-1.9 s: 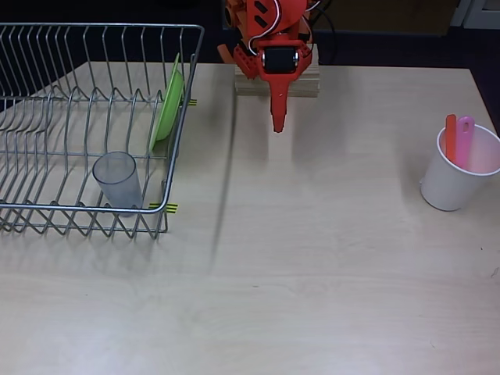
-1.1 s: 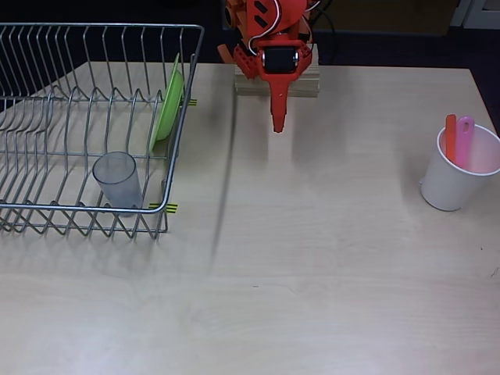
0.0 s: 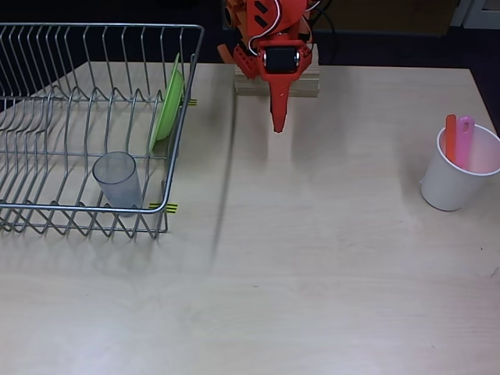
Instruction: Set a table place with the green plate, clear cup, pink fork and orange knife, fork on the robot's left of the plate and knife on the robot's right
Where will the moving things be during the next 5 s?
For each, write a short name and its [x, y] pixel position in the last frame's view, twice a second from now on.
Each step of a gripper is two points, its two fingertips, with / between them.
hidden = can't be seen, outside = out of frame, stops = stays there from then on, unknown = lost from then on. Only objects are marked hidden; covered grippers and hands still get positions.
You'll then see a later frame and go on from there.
green plate: [166, 106] [166, 106] [166, 106] [166, 106] [166, 106] [165, 105] [164, 104] [163, 104] [162, 106] [159, 93] [85, 27]
gripper: [278, 131]/[278, 131] [279, 104]/[279, 104] [283, 95]/[283, 96] [279, 103]/[279, 103] [230, 72]/[190, 67] [190, 64]/[156, 54] [188, 77]/[157, 68] [177, 86]/[152, 78] [173, 95]/[164, 93] [161, 79]/[160, 78] [134, 20]/[133, 20]

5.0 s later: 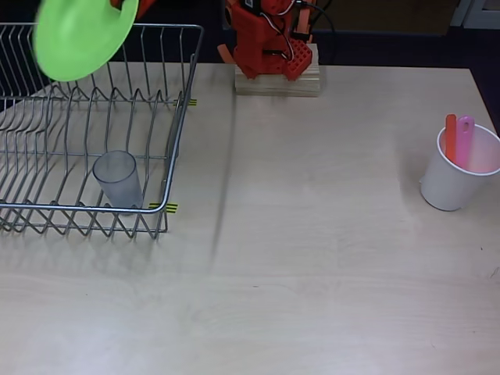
green plate: [85, 27] [200, 85] [289, 152] [288, 165] [287, 178] [287, 184] stops
gripper: [134, 20]/[133, 20] [226, 47]/[226, 47] [310, 127]/[310, 127] [309, 156]/[309, 156] [339, 177]/[327, 178] [350, 184]/[324, 186] [342, 181]/[334, 181] [278, 154]/[260, 155] [144, 136]/[96, 132] [137, 148]/[75, 158] [143, 154]/[88, 183]

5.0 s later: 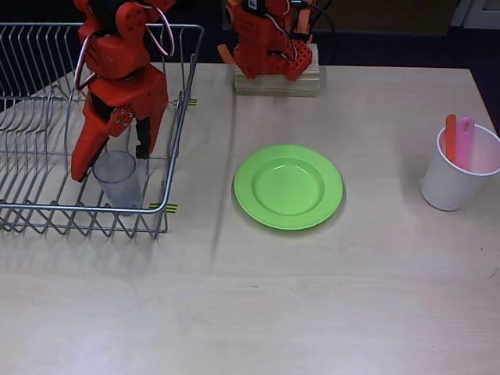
clear cup: [120, 182] [115, 181] [118, 177] [117, 157] [171, 161] [253, 221] [282, 254] [283, 252] [283, 250] [289, 250] [296, 250]
gripper: [143, 154]/[88, 183] [143, 157]/[93, 187] [128, 168]/[97, 184] [132, 148]/[98, 161] [152, 121]/[118, 126] [264, 211]/[241, 231] [285, 240]/[264, 263] [294, 233]/[272, 257] [292, 226]/[262, 259] [297, 222]/[267, 257] [300, 217]/[272, 252]

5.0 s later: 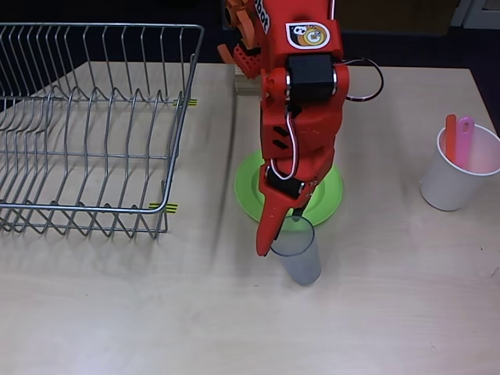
clear cup: [296, 250] [320, 254] stops
orange knife: [450, 154] [450, 154] [450, 154] [450, 154] [450, 154] [450, 154] [450, 154] [449, 153] [454, 142] [466, 123] [473, 80]
gripper: [300, 217]/[272, 252] [306, 209]/[278, 245] [303, 163]/[265, 183] [340, 129]/[346, 157] [390, 111]/[399, 122] [431, 99]/[440, 110] [443, 116]/[452, 127] [451, 116]/[452, 116] [456, 112]/[456, 112] [477, 76]/[477, 76] [480, 31]/[480, 31]

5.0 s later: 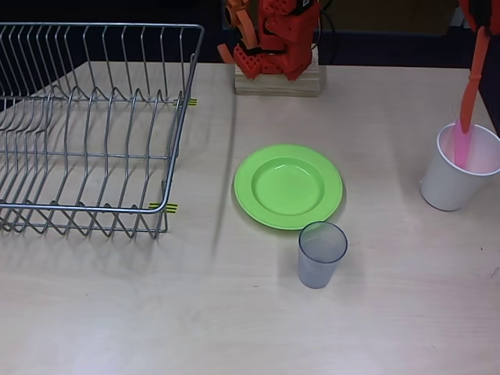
orange knife: [473, 80] [416, 89] [287, 140] [224, 174] [215, 187] [227, 186] [235, 186] [230, 187] [207, 198] stops
gripper: [480, 31]/[480, 31] [416, 38]/[416, 38] [278, 105]/[278, 105] [230, 137]/[230, 137] [229, 151]/[229, 151] [247, 150]/[247, 150] [255, 150]/[255, 150] [256, 150]/[256, 150] [241, 148]/[248, 155] [254, 147]/[259, 151] [337, 120]/[344, 129]

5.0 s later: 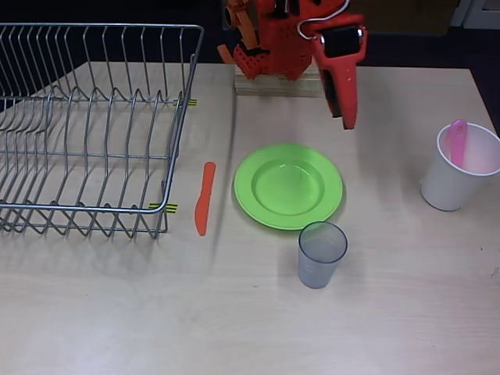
pink fork: [456, 158] [456, 158] [456, 158] [456, 158] [454, 158] [448, 150] [454, 111] [463, 89] [437, 158] [428, 196] [400, 205]
gripper: [337, 120]/[344, 129] [425, 99]/[432, 110] [451, 105]/[462, 118] [459, 117]/[475, 132] [446, 127]/[456, 138] [447, 125]/[447, 125] [454, 84]/[454, 84] [464, 43]/[464, 43] [434, 126]/[434, 126] [428, 166]/[428, 166] [396, 180]/[396, 180]

